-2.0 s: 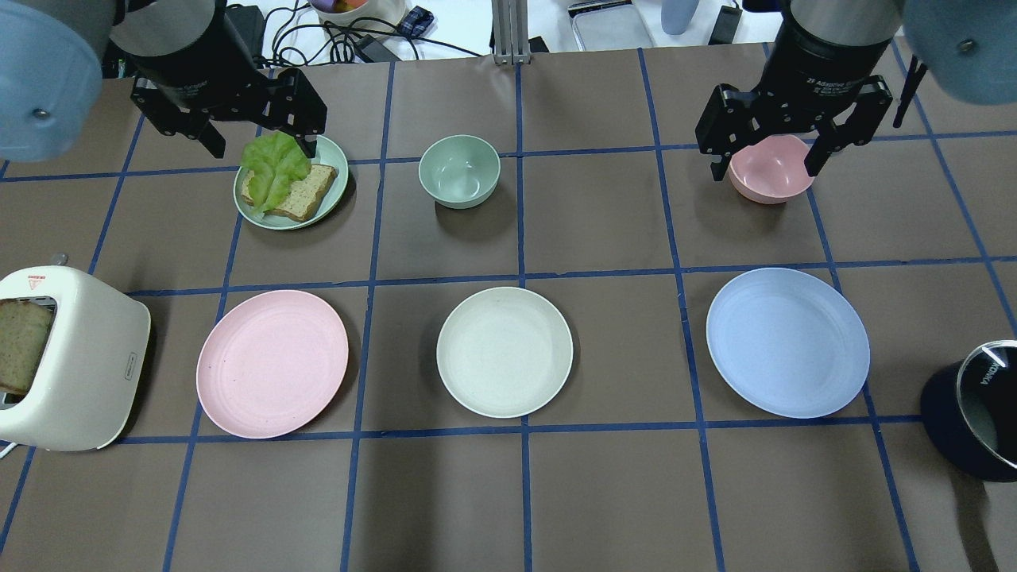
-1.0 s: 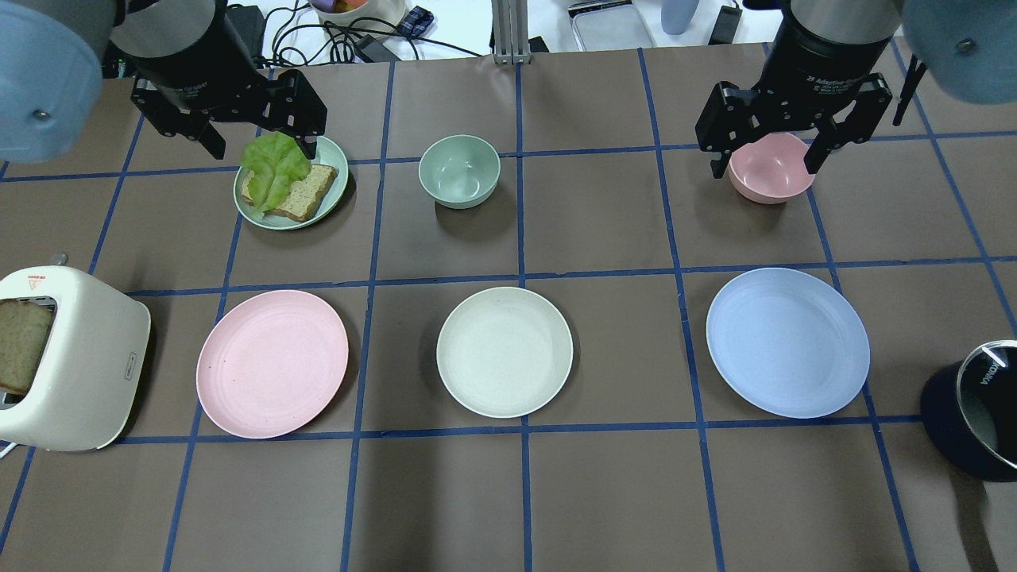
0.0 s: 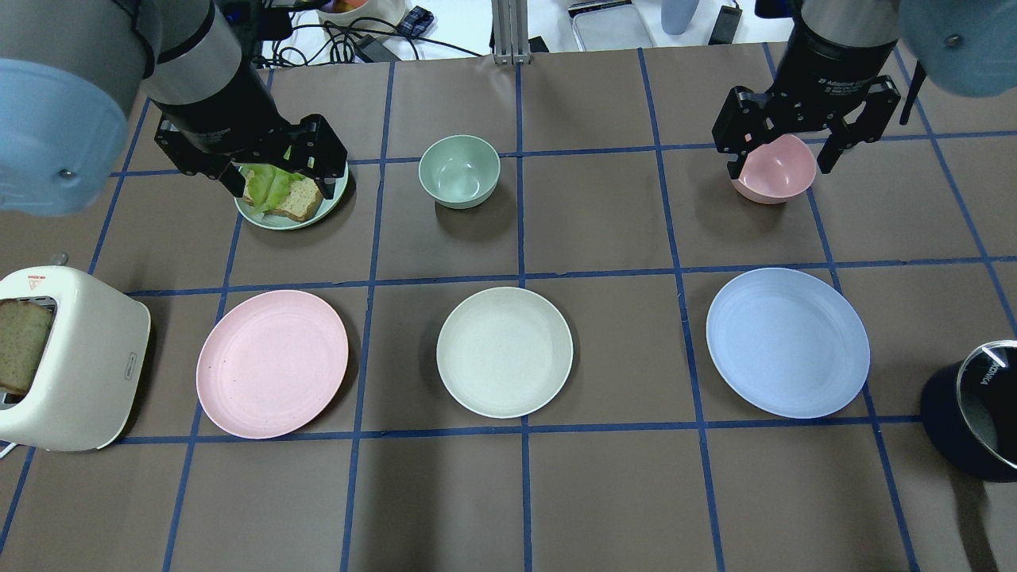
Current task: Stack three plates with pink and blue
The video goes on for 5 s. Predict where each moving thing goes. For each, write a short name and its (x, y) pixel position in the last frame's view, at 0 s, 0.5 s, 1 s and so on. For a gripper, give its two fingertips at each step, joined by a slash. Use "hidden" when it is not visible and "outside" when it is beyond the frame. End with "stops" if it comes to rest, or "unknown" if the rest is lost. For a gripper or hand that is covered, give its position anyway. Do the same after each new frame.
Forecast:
blue plate: (787, 342) (787, 342) (787, 342) (787, 342) (787, 342) (787, 342) (787, 342) (788, 341) (787, 340) (771, 335) (765, 319)
robot's left gripper: (245, 188)/(327, 190) (248, 202)/(329, 203) (249, 207)/(329, 208) (281, 261)/(351, 263) (311, 327)/(372, 332) (318, 355)/(376, 360) (321, 380)/(363, 381) (328, 386)/(361, 386) (342, 379)/(352, 380) (346, 370)/(352, 370) (365, 347)/(369, 347)
robot's right gripper: (735, 173)/(818, 168) (790, 170)/(863, 165) (811, 198)/(876, 191) (816, 225)/(877, 217) (825, 267)/(883, 260) (827, 299)/(880, 291) (827, 320)/(871, 315) (826, 325)/(863, 322) (838, 326)/(849, 325) (840, 314)/(845, 314) (842, 305)/(844, 306)

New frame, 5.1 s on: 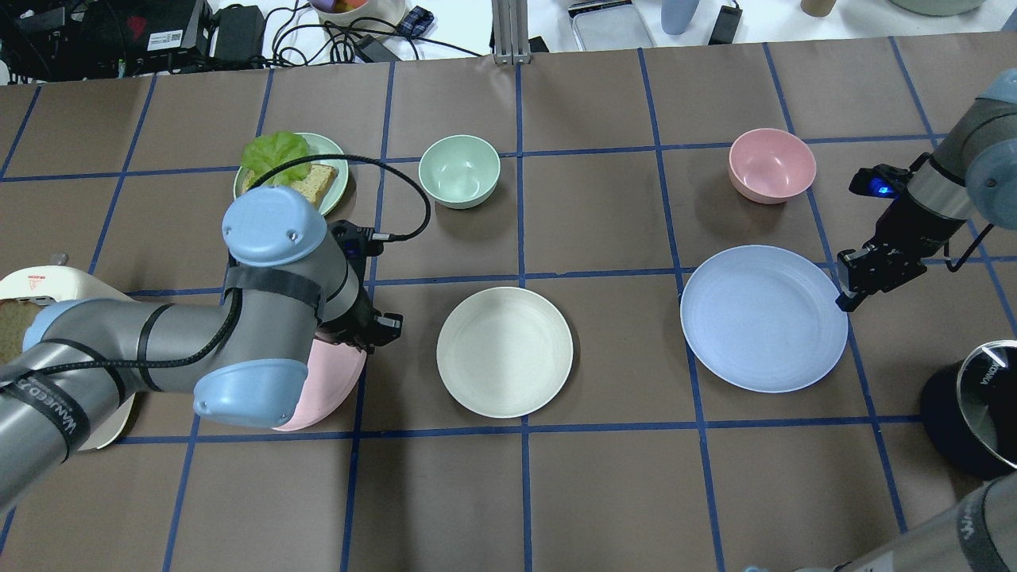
pink plate: (292, 356) (365, 339) (433, 330) (481, 339) stops
blue plate: (764, 318) (762, 315) (761, 313) (764, 313) (761, 312) (758, 310) (749, 305) (713, 292) (676, 279) (625, 282) (562, 297)
robot's left gripper: (370, 343)/(373, 343) (427, 314)/(430, 314) (511, 303)/(514, 303) (552, 314)/(555, 314) (554, 325)/(571, 324) (534, 307)/(599, 305) (447, 245)/(523, 249) (322, 190)/(402, 201) (224, 180)/(308, 191) (179, 192)/(266, 194) (174, 197)/(262, 197)
robot's right gripper: (842, 305)/(844, 305) (838, 301)/(840, 302) (840, 301)/(842, 301) (844, 300)/(846, 300) (840, 298)/(842, 299) (839, 300)/(841, 300) (832, 297)/(834, 298) (817, 293)/(819, 293) (777, 278)/(778, 278) (678, 276)/(680, 277) (599, 288)/(601, 288)

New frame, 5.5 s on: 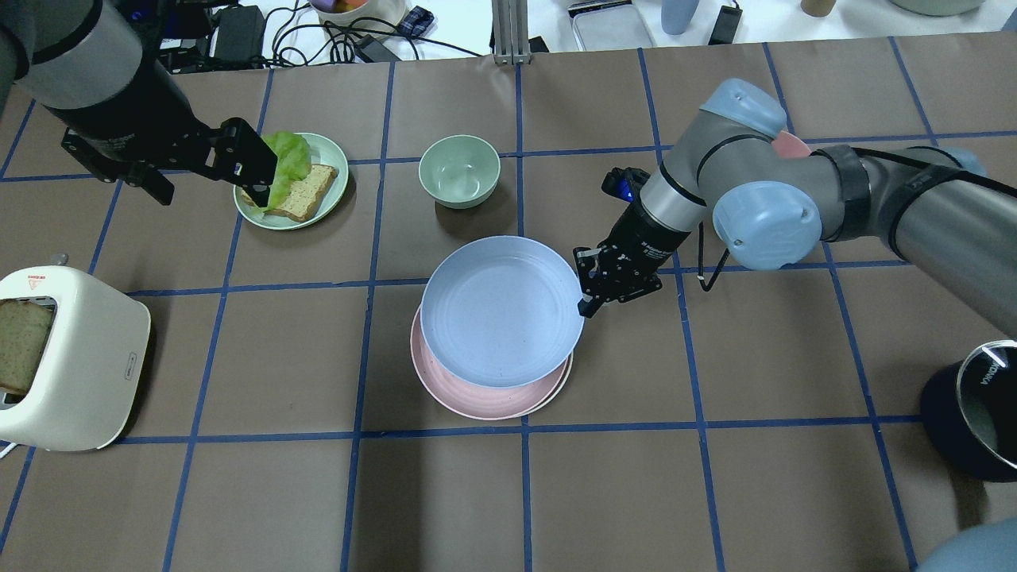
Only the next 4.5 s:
blue plate: (502, 311) (498, 323) (493, 335) stops
robot's right gripper: (582, 310)/(584, 311) (570, 320)/(571, 321) (561, 330)/(575, 334) (570, 289)/(625, 300) (622, 241)/(687, 241) (664, 194)/(737, 191) (682, 201)/(762, 198) (689, 212)/(773, 208) stops

